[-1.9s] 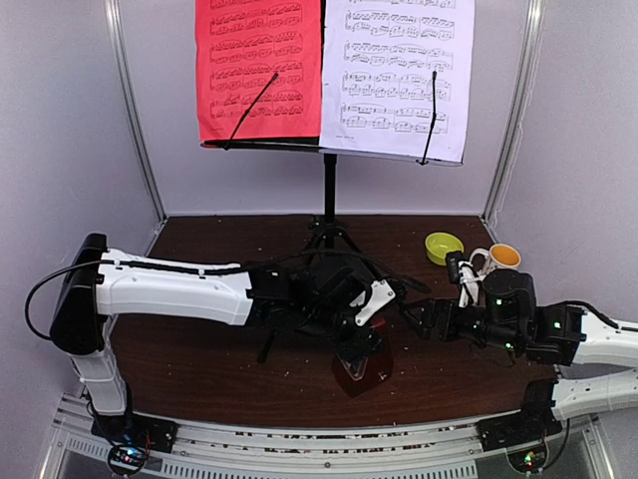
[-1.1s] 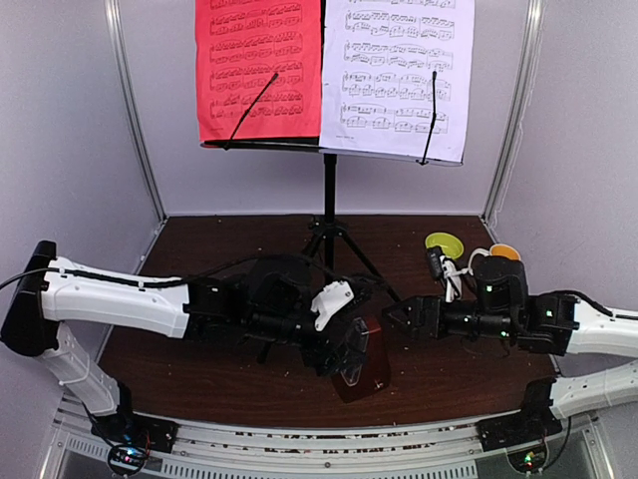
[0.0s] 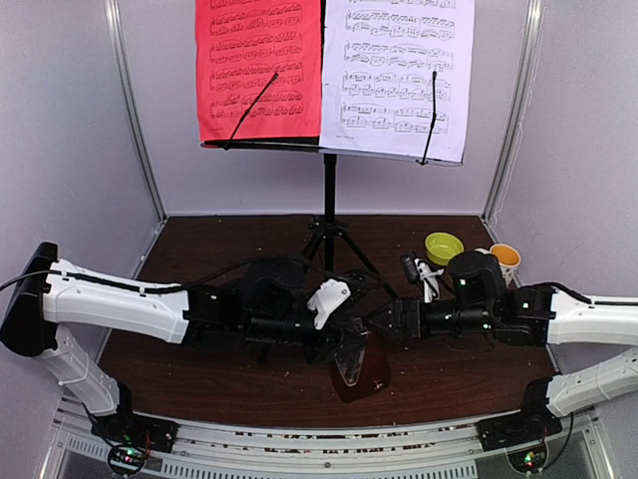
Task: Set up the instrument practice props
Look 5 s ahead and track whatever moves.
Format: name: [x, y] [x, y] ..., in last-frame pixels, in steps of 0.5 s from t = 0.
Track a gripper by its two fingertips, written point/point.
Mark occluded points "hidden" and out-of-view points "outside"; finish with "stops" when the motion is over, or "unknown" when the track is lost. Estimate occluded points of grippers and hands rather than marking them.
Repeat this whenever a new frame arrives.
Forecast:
red-brown metronome: [361, 366] [361, 366] [361, 366] [357, 370] [354, 373] [354, 373] [354, 372] [354, 371] [353, 367] [352, 356] [351, 344]
clear plastic metronome cover: [351, 355] [347, 354] [332, 345] [256, 332] [202, 323] stops
robot's left gripper: [355, 323]/[364, 341] [349, 324]/[357, 343] [326, 311]/[335, 331] [215, 283]/[230, 287] [193, 288]/[209, 288] [202, 299]/[217, 300] [192, 296]/[226, 300] [179, 277]/[214, 277] [175, 276]/[210, 275] [177, 273]/[211, 272] [182, 269]/[215, 269]
robot's right gripper: [364, 322]/[391, 319] [367, 325]/[393, 320] [365, 324]/[392, 319] [359, 325]/[385, 316] [355, 327]/[381, 316] [356, 326]/[384, 315] [368, 312]/[395, 301] [386, 387]/[412, 367] [370, 395]/[401, 374] [378, 372]/[413, 357] [378, 353]/[414, 340]

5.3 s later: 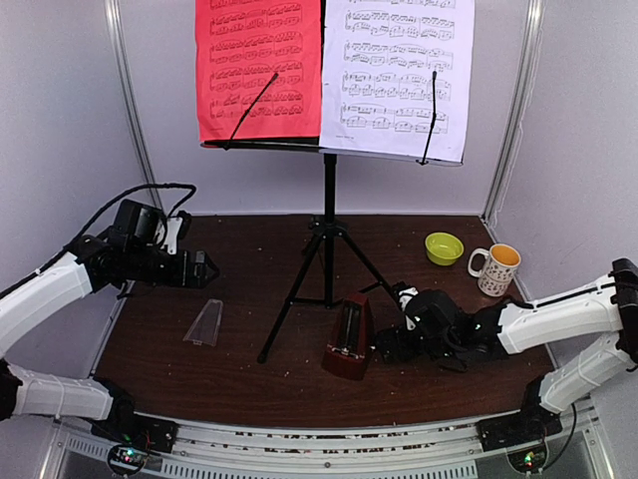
robot's left gripper: [186, 272]/[219, 273] [189, 272]/[221, 274] [197, 265]/[230, 270] [180, 247]/[215, 249] [171, 242]/[208, 244] [170, 241]/[206, 244] [170, 241]/[206, 245] [170, 240]/[206, 245] [169, 240]/[206, 245] [165, 241]/[203, 244] [165, 243]/[203, 246]
robot's right gripper: [375, 341]/[410, 328] [368, 327]/[403, 313] [363, 327]/[395, 311] [344, 320]/[377, 305] [349, 313]/[376, 302] [342, 309]/[373, 297] [347, 308]/[370, 298] [355, 312]/[374, 304] [353, 317]/[381, 304] [346, 322]/[381, 305] [360, 316]/[399, 303]

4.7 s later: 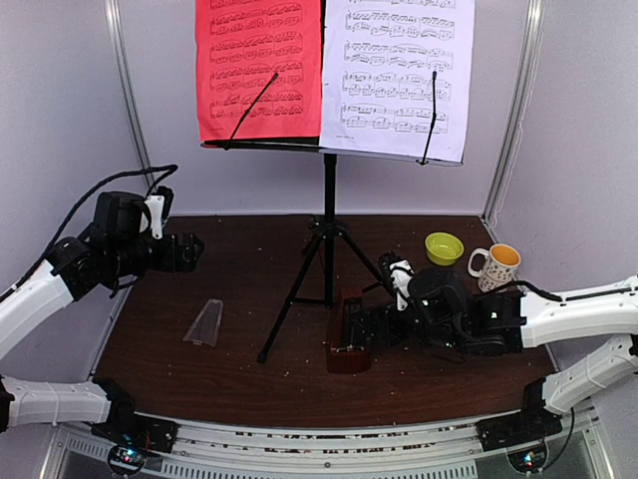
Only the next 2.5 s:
robot's left gripper: [165, 243]/[203, 246] [165, 243]/[203, 246] [169, 244]/[207, 247] [176, 241]/[212, 241] [187, 229]/[222, 229] [199, 254]/[233, 255]
robot's right gripper: [351, 317]/[389, 303] [378, 313]/[417, 303] [422, 311]/[460, 308] [449, 281]/[485, 284] [432, 232]/[465, 235] [403, 255]/[433, 253]

